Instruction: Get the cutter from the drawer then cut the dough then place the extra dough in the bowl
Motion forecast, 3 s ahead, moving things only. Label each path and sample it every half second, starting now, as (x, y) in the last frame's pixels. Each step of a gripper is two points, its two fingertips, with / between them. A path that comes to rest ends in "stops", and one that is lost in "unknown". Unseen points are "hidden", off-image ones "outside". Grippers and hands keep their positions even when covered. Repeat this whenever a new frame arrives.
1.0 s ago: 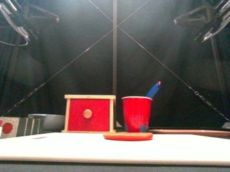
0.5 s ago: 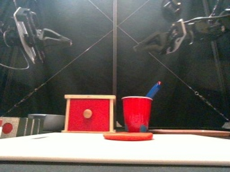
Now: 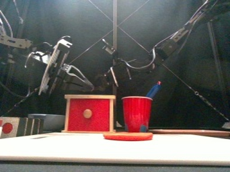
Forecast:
green striped box with red circle: (21, 127) (21, 127) (21, 127) (21, 127) (21, 127) (17, 127) (14, 127)
robot's left gripper: (85, 87)/(86, 85) (75, 110)/(88, 91) (76, 118)/(90, 102) (78, 119)/(92, 103) (77, 119)/(90, 105) (75, 116)/(88, 100) (73, 116)/(86, 100)
robot's right gripper: (85, 92)/(85, 92) (82, 95)/(82, 95) (79, 94)/(80, 94) (78, 93)/(78, 93) (78, 93)/(79, 93) (79, 94)/(79, 94) (80, 95)/(80, 95)

